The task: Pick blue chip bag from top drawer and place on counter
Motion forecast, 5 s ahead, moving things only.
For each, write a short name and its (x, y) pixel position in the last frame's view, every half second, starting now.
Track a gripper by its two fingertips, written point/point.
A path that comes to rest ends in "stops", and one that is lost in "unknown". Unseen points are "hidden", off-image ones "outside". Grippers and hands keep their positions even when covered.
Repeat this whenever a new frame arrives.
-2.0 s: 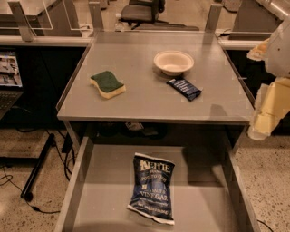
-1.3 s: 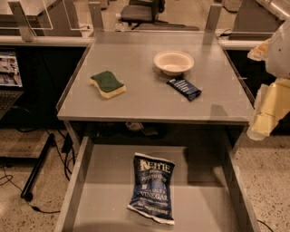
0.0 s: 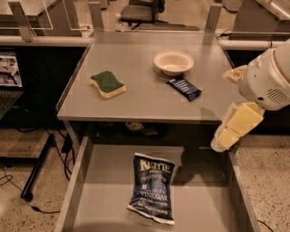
robot gripper with yellow fingers: (216, 146)/(224, 76) (212, 155)/(228, 82) (203, 179)/(224, 107) (191, 202)/(215, 133) (188, 208)/(214, 141) (171, 209)/(200, 148) (156, 210)/(188, 152) (143, 213)/(177, 158) (139, 216)/(174, 163) (134, 218)/(171, 168) (133, 213)/(168, 172)

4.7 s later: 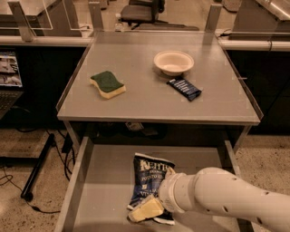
blue chip bag: (152, 188) (153, 187) (152, 187) (150, 186) (155, 180) (167, 172) (187, 165) (204, 155) (209, 145) (211, 140) (218, 123)
robot gripper with yellow fingers: (132, 217)/(169, 169) (134, 210)/(168, 173) (137, 206)/(164, 177) (139, 202)/(160, 180) (148, 195)/(164, 174) (164, 188)/(176, 164) (186, 183)/(198, 156) (203, 173)/(216, 145) (206, 163)/(222, 136) (206, 157)/(224, 133) (211, 140)/(232, 119)

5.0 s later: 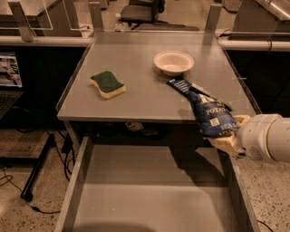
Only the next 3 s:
blue chip bag: (218, 123) (225, 107) (230, 97) (233, 89) (237, 80) (233, 84) (228, 92)
robot gripper with yellow fingers: (211, 140)/(232, 119) (217, 125)/(237, 106) (221, 113)/(240, 96) (224, 104)/(241, 88) (227, 95)/(242, 81) (223, 96)/(241, 80) (216, 100)/(239, 79)

